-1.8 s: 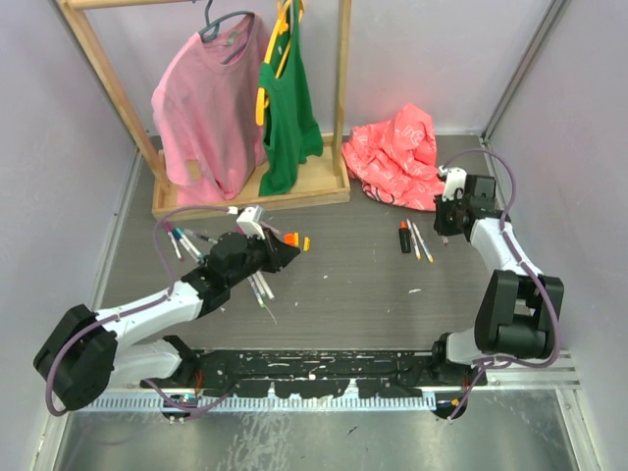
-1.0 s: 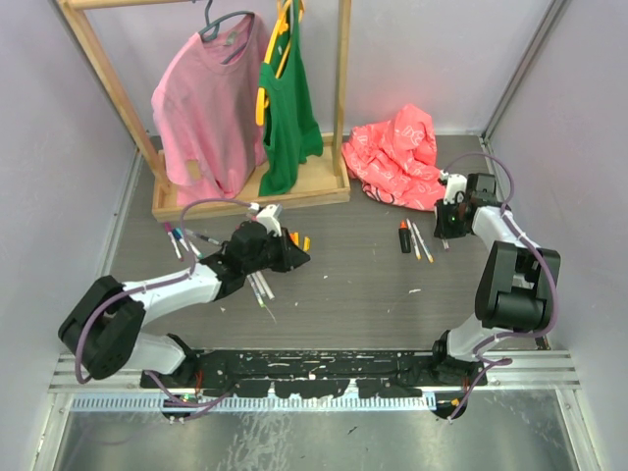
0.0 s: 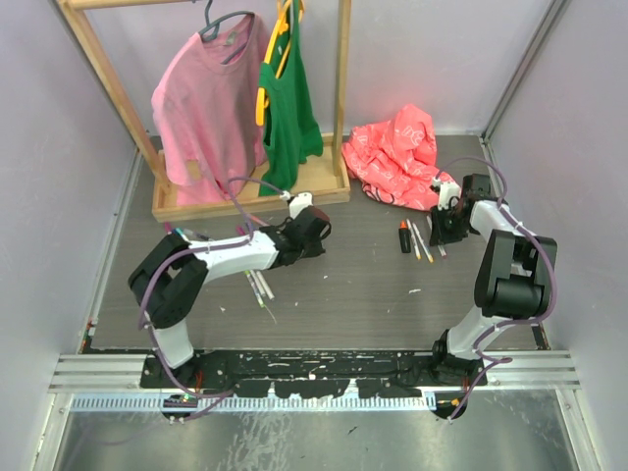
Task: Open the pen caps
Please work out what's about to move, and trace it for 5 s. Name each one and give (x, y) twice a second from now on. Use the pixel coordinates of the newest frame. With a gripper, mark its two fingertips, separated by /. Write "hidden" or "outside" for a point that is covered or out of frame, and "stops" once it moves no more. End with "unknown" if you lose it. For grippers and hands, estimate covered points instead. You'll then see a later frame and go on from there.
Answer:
robot's left gripper: (316, 246)/(319, 246) (314, 248)/(317, 247) (314, 245)/(321, 245) (314, 245)/(322, 245) (316, 237)/(325, 237) (294, 253)/(309, 256) (277, 260)/(294, 262) (252, 259)/(276, 259) (257, 236)/(281, 228) (259, 229)/(277, 220) (260, 231)/(275, 224)
robot's right gripper: (433, 244)/(435, 244) (433, 244)/(435, 244) (432, 249)/(434, 248) (431, 250)/(435, 250) (430, 250)/(437, 249) (432, 244)/(439, 243) (432, 240)/(439, 238) (422, 219)/(428, 216) (414, 220)/(420, 217) stops

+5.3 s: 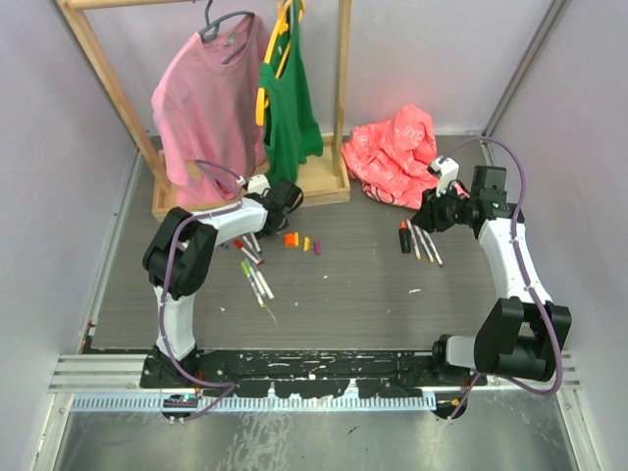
pink highlighter pen: hidden hidden (261, 226) (261, 226) (260, 226) (260, 226) (260, 229) (264, 232) (278, 240) (312, 241) (337, 242)
translucent pink pen cap: hidden hidden hidden hidden hidden hidden hidden hidden (275, 224) (311, 222) (337, 223)
robot's left gripper: (260, 231)/(274, 225) (262, 231)/(270, 228) (257, 233)/(261, 231) (255, 230)/(263, 226) (255, 230)/(265, 226) (259, 232)/(263, 230) (258, 234)/(261, 233) (261, 236)/(264, 235) (276, 241)/(278, 240) (312, 245)/(315, 245) (338, 247)/(340, 248)
robot's right gripper: (412, 221)/(419, 217) (412, 221)/(419, 217) (412, 221)/(419, 217) (411, 221)/(418, 217) (411, 221)/(418, 217) (411, 221)/(418, 217) (410, 221)/(417, 217) (406, 222)/(412, 218) (380, 230)/(386, 224) (355, 238)/(358, 226) (342, 244)/(344, 230)

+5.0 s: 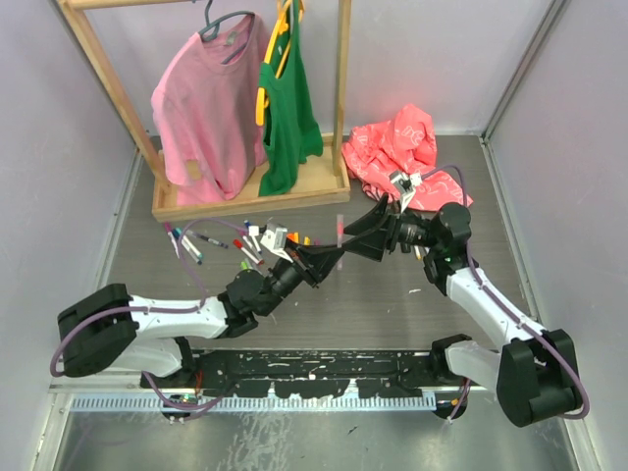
pink highlighter pen: (339, 242) (341, 239) (344, 239) (344, 237) (345, 236) (345, 234) (345, 231) (344, 228) (345, 230) (345, 234) (345, 238)
robot's left gripper: (339, 246)/(342, 248) (342, 243)/(344, 244) (345, 243)/(347, 244) (345, 240)/(347, 241) (345, 241)/(352, 245) (340, 251)/(353, 257) (351, 248)/(356, 251) (354, 246)/(355, 247) (354, 246)/(355, 247) (333, 257)/(347, 264) (308, 230)/(319, 232)
robot's right gripper: (342, 244)/(344, 229) (343, 243)/(345, 229) (342, 234)/(342, 226) (341, 231)/(342, 228) (341, 232)/(341, 230) (344, 227)/(344, 225) (343, 229)/(344, 226) (342, 237)/(343, 230) (341, 238)/(342, 235) (341, 238)/(342, 236) (344, 244)/(344, 242)

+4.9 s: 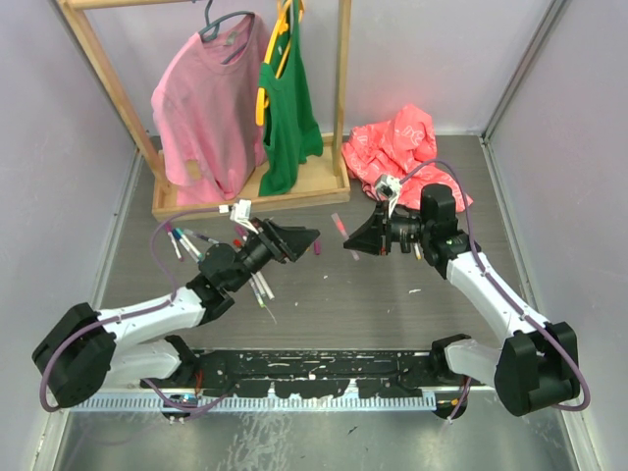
pink highlighter pen: (345, 237) (344, 240) (343, 244) (342, 247) (342, 250) (342, 251) (339, 244) (332, 230) (325, 226) (319, 222) (313, 216)
translucent pink pen cap: (338, 221) (334, 223) (332, 228) (332, 231) (332, 233) (332, 235) (328, 229) (320, 216) (313, 212) (307, 208) (297, 204)
robot's left gripper: (307, 229)/(318, 231) (321, 228)/(331, 228) (320, 222)/(331, 219) (329, 222)/(334, 221) (329, 225)/(334, 224) (330, 228)/(335, 226) (328, 224)/(330, 224) (311, 201)/(312, 200) (303, 202)/(305, 201) (300, 194)/(302, 194) (289, 189)/(291, 189)
robot's right gripper: (344, 244)/(344, 242) (341, 246)/(342, 245) (339, 249)/(340, 247) (338, 252)/(339, 250) (339, 254)/(340, 253) (339, 255)/(340, 254) (337, 254)/(338, 253) (327, 232)/(328, 229) (320, 233)/(321, 230) (318, 226)/(318, 224) (312, 221)/(312, 218)

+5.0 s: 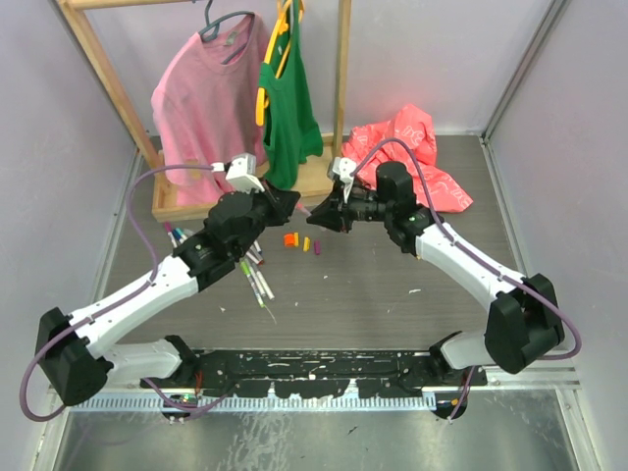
pink highlighter pen: (312, 216) (306, 209) (318, 233) (330, 257) (341, 280) (341, 295) (340, 298) stops
translucent pink pen cap: (296, 204) (290, 197) (284, 221) (278, 246) (275, 268) (280, 281) (287, 285) (290, 288) (293, 291) (296, 294) (300, 291)
robot's left gripper: (288, 189)/(291, 188) (279, 181)/(282, 181) (158, 126)/(161, 123) (224, 195)/(225, 193) (275, 268)/(277, 266) (277, 278)/(279, 277) (284, 278)/(285, 276) (284, 283)/(286, 282) (288, 285)/(289, 284) (292, 291)/(294, 289) (295, 289)/(300, 285)
robot's right gripper: (311, 220)/(312, 217) (309, 216)/(310, 213) (330, 268)/(330, 266) (330, 270)/(331, 268) (345, 286)/(346, 283) (342, 300)/(343, 298) (340, 302)/(341, 299) (334, 308)/(335, 305) (337, 303)/(338, 300) stops

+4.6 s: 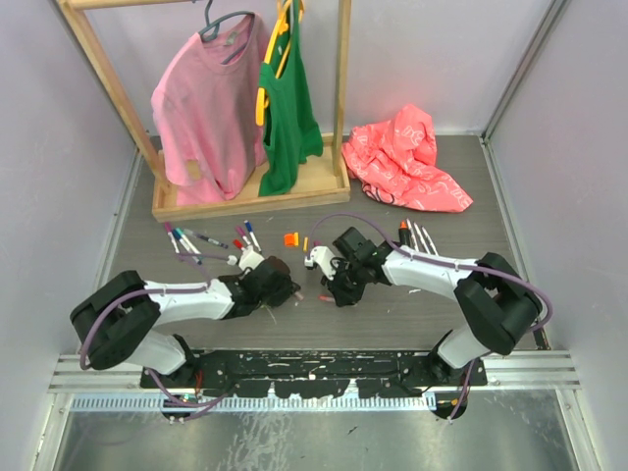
robot's left gripper: (295, 290)/(297, 287) (295, 289)/(300, 284) (295, 289)/(301, 283) (293, 289)/(301, 281) (285, 283)/(297, 275) (263, 277)/(283, 272) (246, 277)/(275, 273) (257, 270)/(264, 268) (257, 273)/(265, 271) (259, 278)/(266, 276) (261, 282)/(269, 279)
robot's right gripper: (339, 303)/(340, 301) (338, 303)/(339, 300) (339, 305)/(341, 299) (338, 307)/(342, 296) (336, 305)/(341, 293) (336, 301)/(341, 289) (328, 281)/(332, 267) (336, 258)/(342, 243) stops

